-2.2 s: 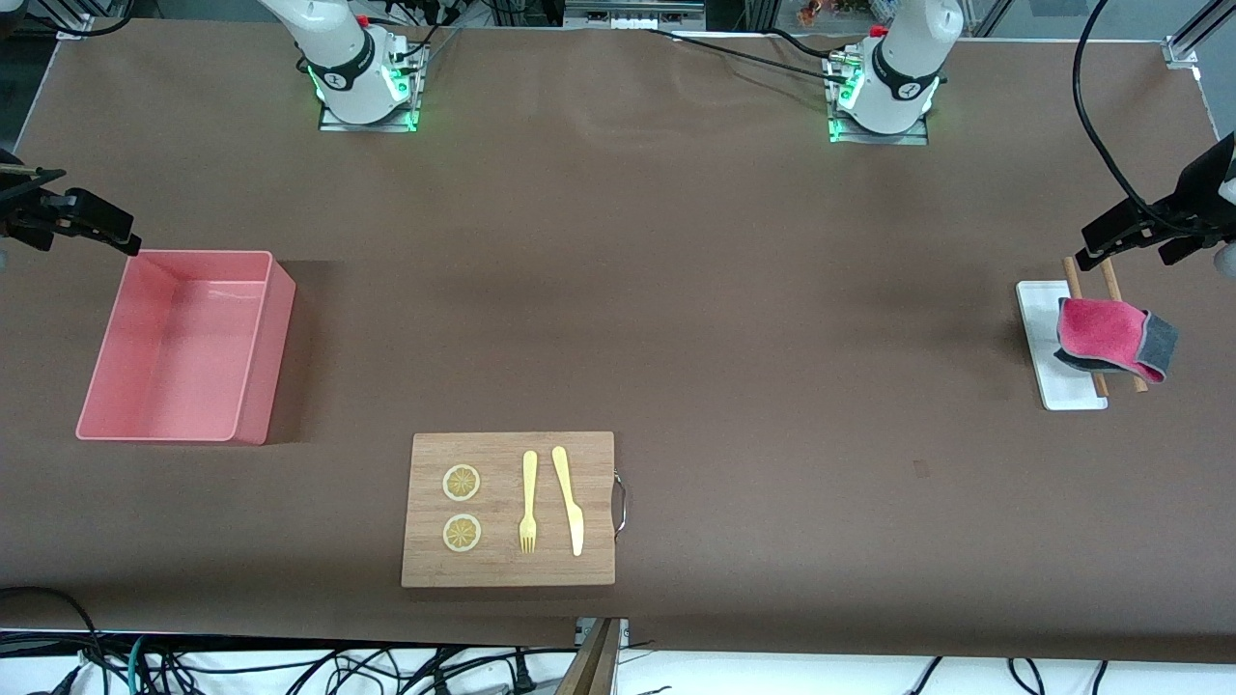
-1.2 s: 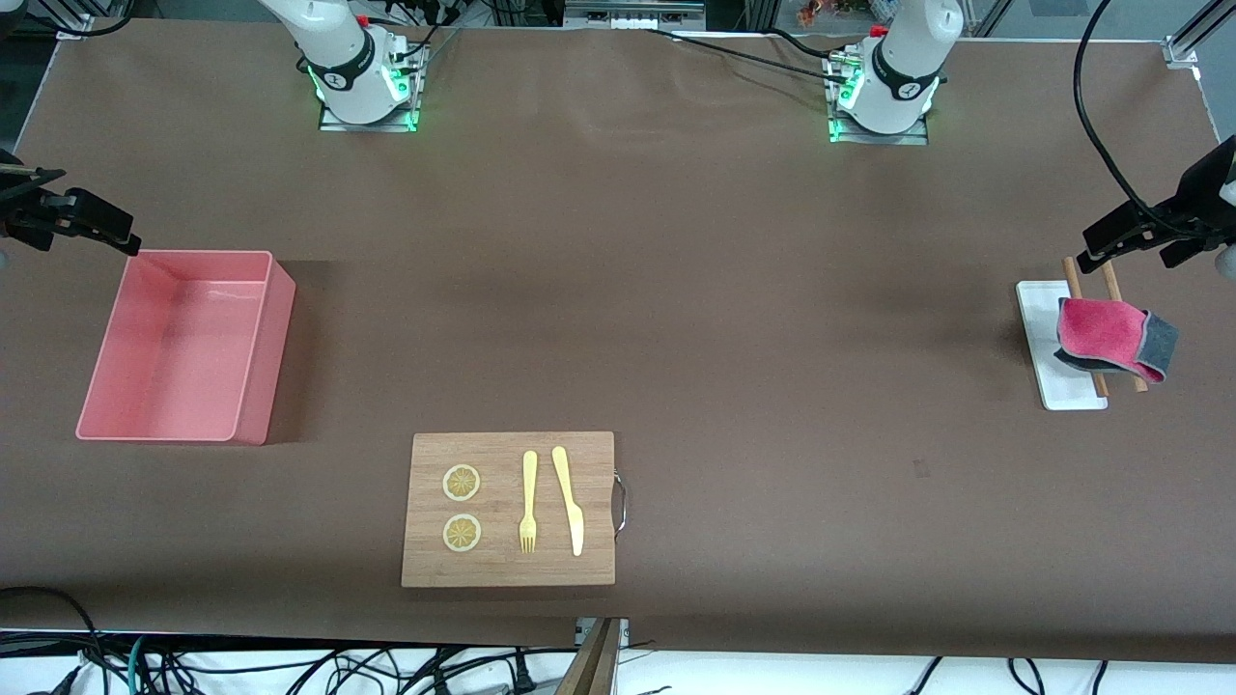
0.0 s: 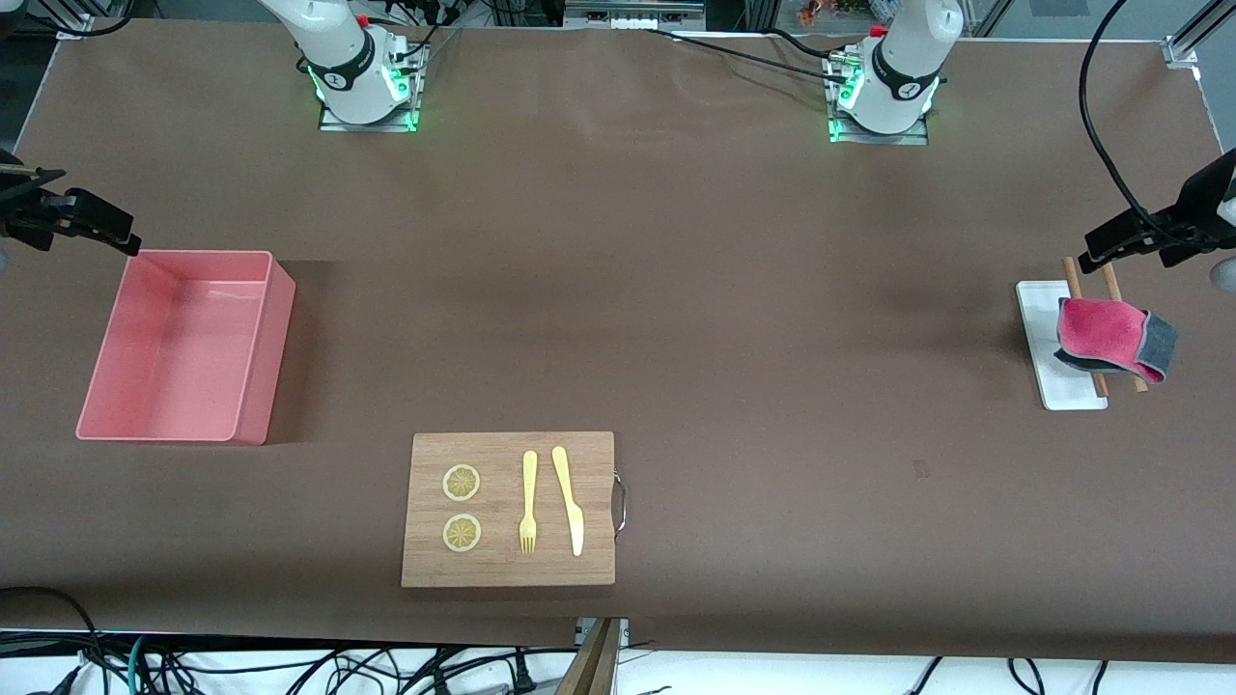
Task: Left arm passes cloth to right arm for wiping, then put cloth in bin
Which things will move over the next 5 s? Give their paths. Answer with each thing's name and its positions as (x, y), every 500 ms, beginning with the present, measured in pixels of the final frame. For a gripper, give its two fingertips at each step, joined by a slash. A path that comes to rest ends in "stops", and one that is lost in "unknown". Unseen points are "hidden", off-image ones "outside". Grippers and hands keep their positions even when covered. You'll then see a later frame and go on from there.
pink and grey cloth: (1114, 338) (1113, 338) (1112, 338) (1111, 338) (1110, 338) (1109, 338) (1107, 338) (1105, 340) (1068, 395) (914, 375) (767, 370)
robot's left gripper: (1085, 265)/(1160, 259) (1094, 314)/(1162, 305) (1131, 349)/(1198, 349) (1140, 353)/(1203, 355) (1133, 355)/(1190, 355) (1133, 361)/(1175, 366) (1145, 365)/(1156, 366) (1161, 370)/(1162, 370) (1116, 362)/(1118, 362) (965, 356)/(967, 356) (794, 341)/(795, 340)
robot's right gripper: (53, 244)/(133, 249) (52, 244)/(133, 249) (62, 250)/(141, 255) (111, 282)/(185, 284) (179, 297)/(248, 308) (247, 317)/(310, 334) (277, 326)/(336, 344) (297, 325)/(356, 345) (321, 322)/(380, 343) (393, 322)/(444, 353) (472, 330)/(516, 366)

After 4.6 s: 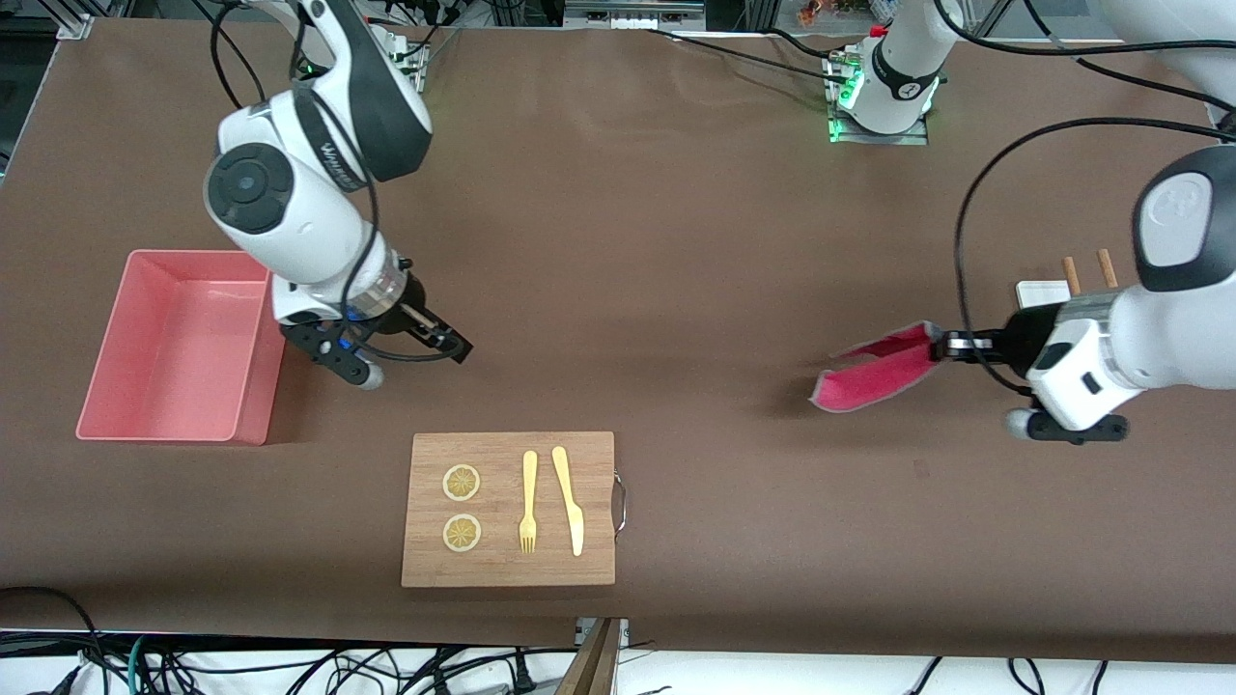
pink and grey cloth: (879, 369) (737, 371) (581, 354) (574, 355) (574, 357) (578, 359) (581, 356) (583, 351) (587, 349) stops
robot's left gripper: (931, 350)/(932, 350) (757, 338)/(758, 337) (592, 318)/(594, 317) (569, 319)/(570, 319) (571, 321)/(572, 320) (573, 323)/(574, 322) (574, 324)/(575, 323) (574, 324)/(575, 323) (574, 325)/(577, 323) (615, 362)/(645, 335) (725, 371)/(775, 337)
robot's right gripper: (411, 323)/(460, 356) (486, 332)/(529, 369) (529, 340)/(564, 379) (531, 347)/(564, 387) (512, 366)/(542, 409) (521, 390)/(548, 432) (536, 393)/(563, 432) (568, 404)/(574, 412) (575, 403)/(575, 403) (579, 384)/(579, 384) (591, 330)/(591, 330)

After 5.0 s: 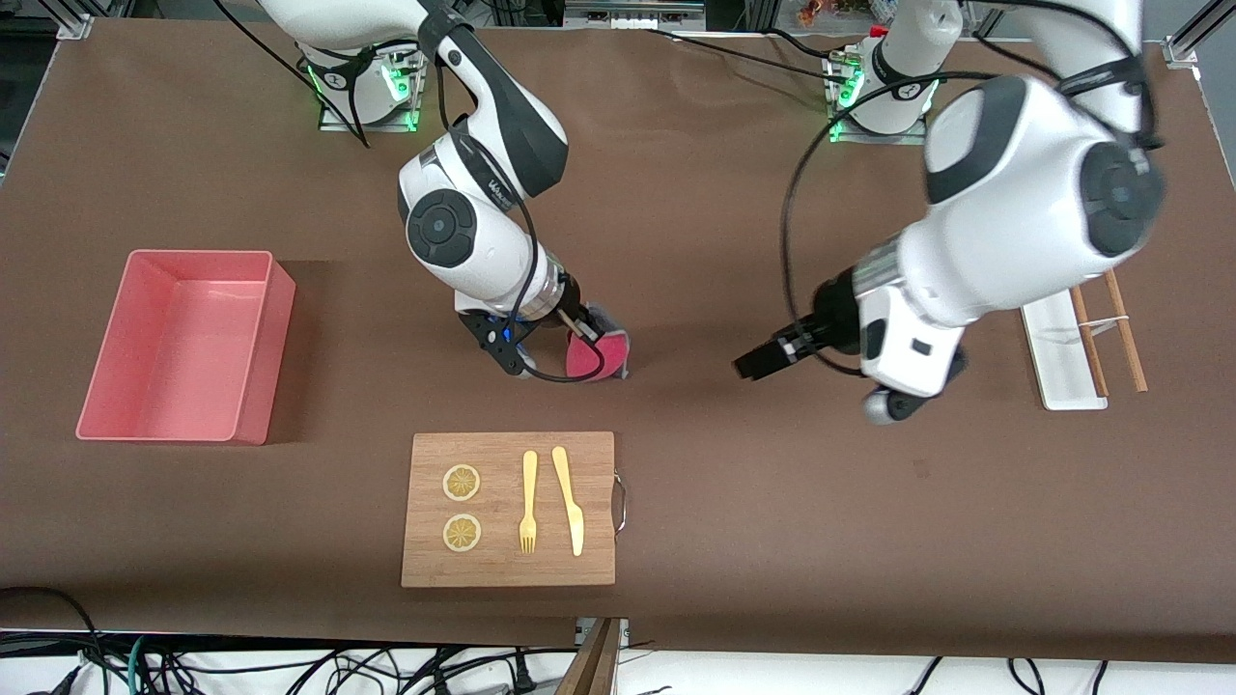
pink and grey cloth: (597, 349) (586, 340) (576, 330) (549, 329) (483, 343) (427, 354) (438, 354) (458, 355) (532, 352) (557, 344) (519, 345)
robot's left gripper: (739, 366)/(790, 334) (889, 252)/(956, 232) (967, 205)/(1040, 193) (1021, 251)/(1095, 245) (1054, 250)/(1130, 249) (1044, 247)/(1119, 244) (1050, 258)/(1125, 255) stops
robot's right gripper: (590, 324)/(590, 324) (569, 281)/(569, 281) (552, 308)/(552, 308) (476, 342)/(476, 342) (394, 345)/(394, 345) (312, 350)/(312, 350) (358, 352)/(358, 352) (451, 349)/(451, 349) (537, 338)/(537, 338) (554, 328)/(554, 328) (485, 342)/(485, 342)

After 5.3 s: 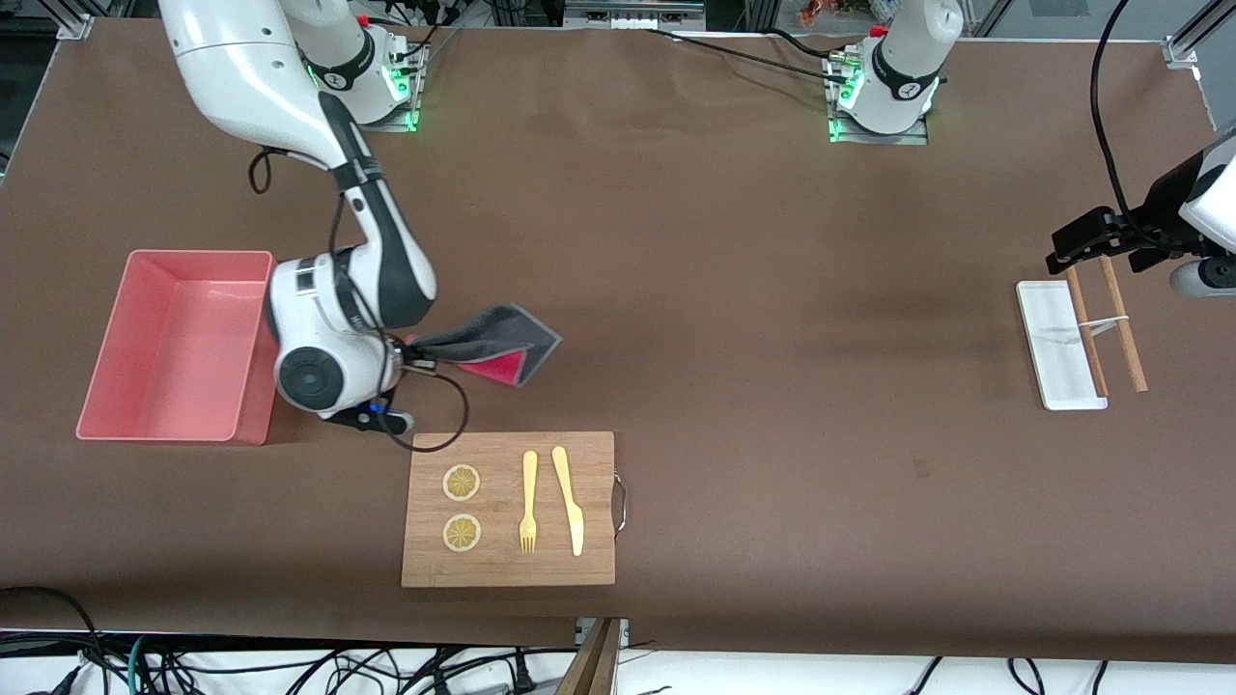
pink and grey cloth: (494, 346) (403, 348) (320, 312) (217, 273) (148, 278) (169, 293) (192, 305) (209, 314) (216, 330) (216, 347) (216, 347)
robot's right gripper: (409, 352)/(409, 352) (335, 339)/(335, 339) (281, 282)/(281, 282) (136, 244)/(136, 244) (67, 250)/(67, 250) (99, 275)/(99, 275) (127, 292)/(127, 292) (156, 316)/(157, 316) (140, 331)/(178, 329) (100, 322)/(161, 317) (77, 290)/(146, 280)

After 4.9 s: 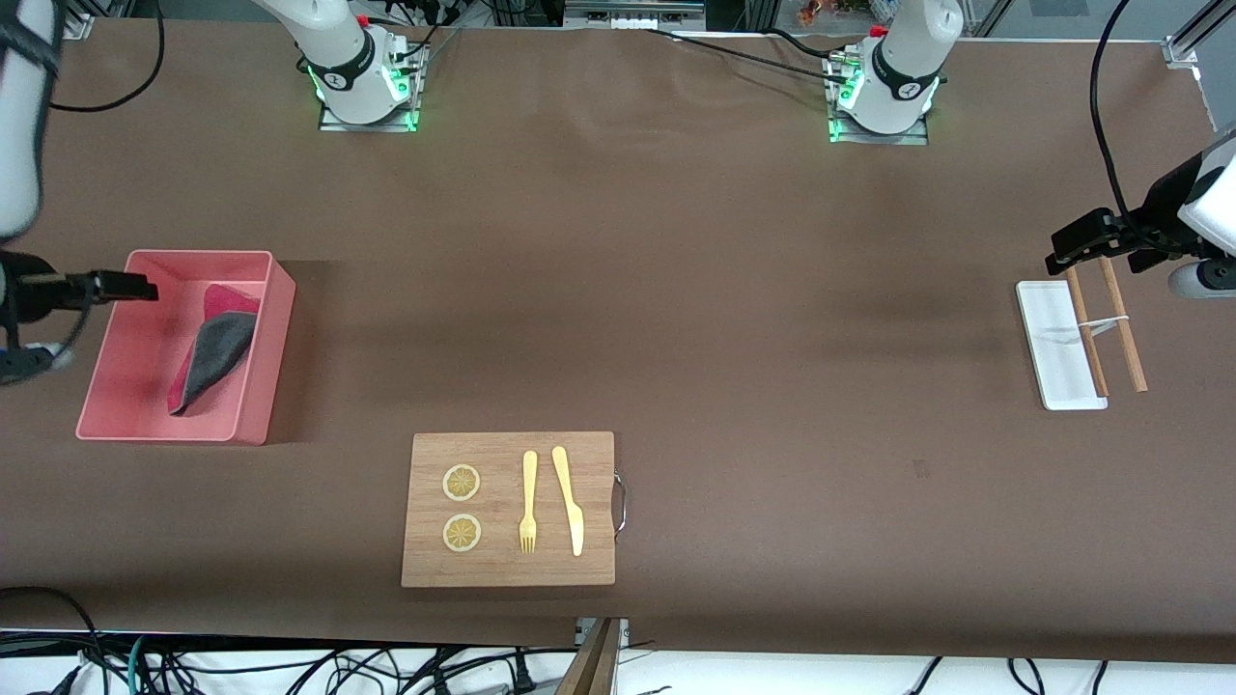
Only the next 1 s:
robot's right gripper: (86, 302)/(154, 294) (53, 256)/(128, 242) (22, 215)/(105, 202)

